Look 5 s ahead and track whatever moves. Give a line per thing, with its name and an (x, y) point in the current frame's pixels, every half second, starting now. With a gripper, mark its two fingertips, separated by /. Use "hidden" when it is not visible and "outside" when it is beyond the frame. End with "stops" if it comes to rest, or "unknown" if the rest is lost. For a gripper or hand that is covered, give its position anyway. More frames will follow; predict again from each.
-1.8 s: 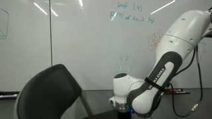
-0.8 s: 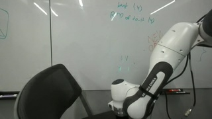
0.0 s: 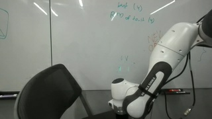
gripper: outside outside outside outside outside (128, 118)/outside (128, 118)/outside (128, 117)/outside (128, 117)/outside outside outside

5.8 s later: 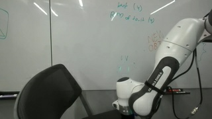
white marker pen: hidden hidden hidden hidden hidden (133, 95) (139, 86) (143, 77) (145, 72) hidden hidden
gripper: outside outside outside outside (128, 111)/(128, 114) (135, 95)/(135, 97) (141, 85)/(142, 87) (146, 76)/(146, 78) (148, 69)/(148, 71) (149, 64)/(149, 66) (149, 63)/(149, 66)

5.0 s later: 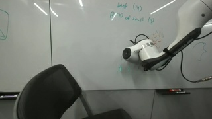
gripper: (149, 63)/(149, 66) (150, 69)/(150, 71) (153, 69)/(154, 71) (154, 68)/(154, 70) (152, 67)/(153, 69) (152, 67)/(152, 70) (152, 66)/(152, 68) (151, 65)/(152, 67) (149, 68)/(149, 70) (147, 72)/(147, 74) (147, 70)/(148, 72)

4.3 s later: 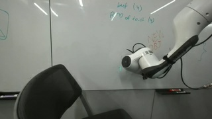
white marker pen: hidden hidden hidden hidden hidden hidden hidden hidden hidden (143, 86) (138, 98)
gripper: (147, 72)/(148, 74) (147, 71)/(148, 73) (147, 70)/(147, 72) (146, 72)/(146, 74) (147, 72)/(147, 74) (149, 72)/(150, 74) (151, 70)/(152, 72) (152, 69)/(153, 71) (152, 72)/(152, 74) (145, 85)/(146, 87) (139, 101)/(139, 104)

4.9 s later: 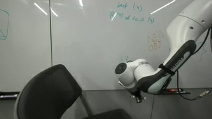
gripper: (140, 97)/(141, 99) (135, 114)/(135, 117) outside outside outside outside (119, 116)/outside (119, 114)/outside outside outside outside

